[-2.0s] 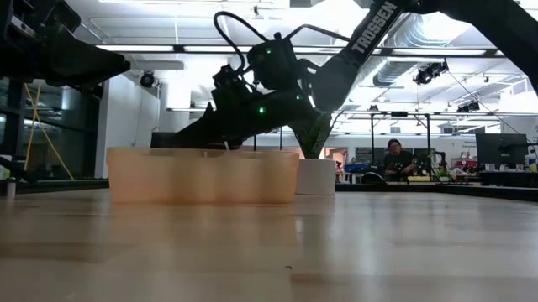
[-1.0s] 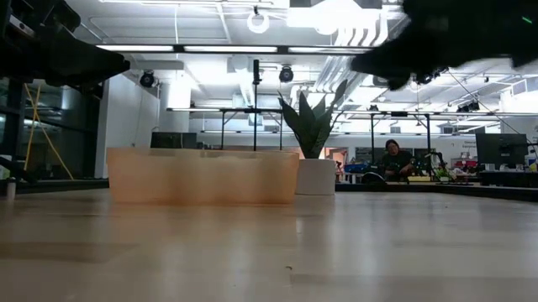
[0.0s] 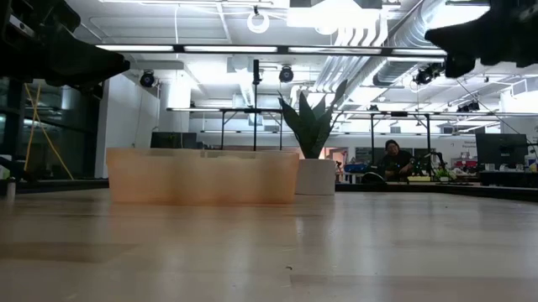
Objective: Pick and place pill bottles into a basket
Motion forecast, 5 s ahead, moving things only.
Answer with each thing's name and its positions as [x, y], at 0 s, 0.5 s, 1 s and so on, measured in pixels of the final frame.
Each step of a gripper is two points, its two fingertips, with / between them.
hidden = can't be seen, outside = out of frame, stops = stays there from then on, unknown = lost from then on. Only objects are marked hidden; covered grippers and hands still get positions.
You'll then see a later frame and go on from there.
robot's left gripper: [129, 67]/[121, 59] [127, 65]/[119, 57] [131, 41]/[118, 29] outside [188, 36]/[167, 19] [90, 96]/[82, 77] outside outside outside outside outside
robot's right gripper: [427, 32]/[427, 32] [424, 37]/[424, 37] [423, 54]/[423, 54] [423, 58]/[423, 58] [423, 59]/[423, 59] [423, 60]/[423, 60] [423, 61]/[423, 61] [423, 62]/[423, 62] [419, 70]/[419, 70] stops

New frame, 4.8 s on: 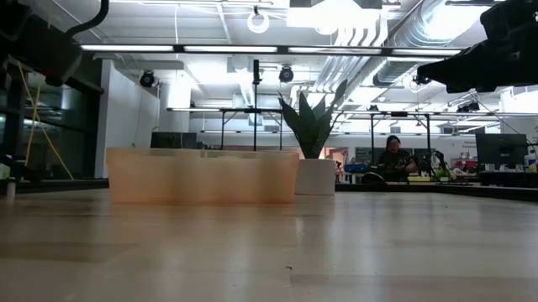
pale yellow pill bottle: hidden hidden hidden hidden hidden hidden [106, 98] [126, 115] [147, 132] [159, 143] hidden
robot's left gripper: outside outside outside outside outside outside [110, 102]/[95, 96] [176, 125]/[171, 123] [163, 134]/[158, 132] [152, 163]/[146, 162] [152, 178]/[145, 179]

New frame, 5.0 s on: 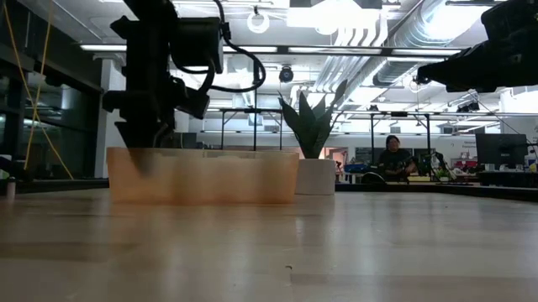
robot's left gripper: [153, 178]/[146, 179] [134, 139]/[126, 135] outside outside outside outside outside outside outside outside outside
robot's right gripper: [419, 71]/[419, 72] [419, 73]/[419, 73] [420, 74]/[420, 74] [420, 74]/[420, 74] [421, 75]/[420, 75] [431, 68]/[431, 68] stops

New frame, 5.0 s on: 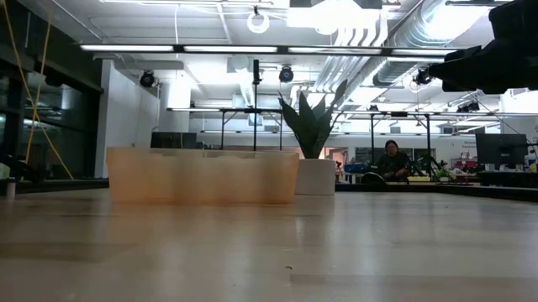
teal pill bottle: hidden hidden hidden [197, 88] [211, 106] [182, 131] hidden hidden hidden hidden hidden
robot's left gripper: outside outside outside [187, 101]/[199, 79] [203, 115]/[210, 106] [178, 141]/[186, 138] [164, 170]/[170, 169] [160, 175]/[164, 174] [146, 143]/[150, 140] [259, 77]/[263, 73] [186, 66]/[183, 60]

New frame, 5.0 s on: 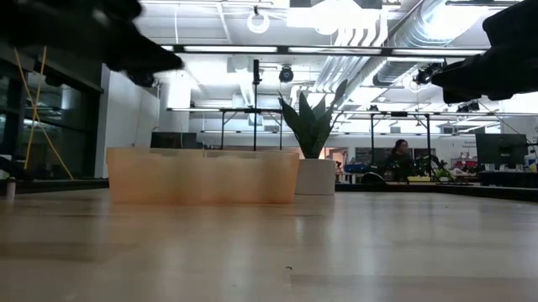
robot's left gripper: [186, 66]/[183, 60] [131, 47]/[129, 45] [125, 64]/[123, 63] [125, 64]/[122, 63] [126, 69]/[122, 67] [119, 60]/[110, 57] [125, 62]/[107, 55] stops
robot's right gripper: [434, 80]/[434, 80] [430, 60]/[430, 61] [426, 48]/[426, 48] [418, 57]/[418, 57] [414, 84]/[413, 84] stops

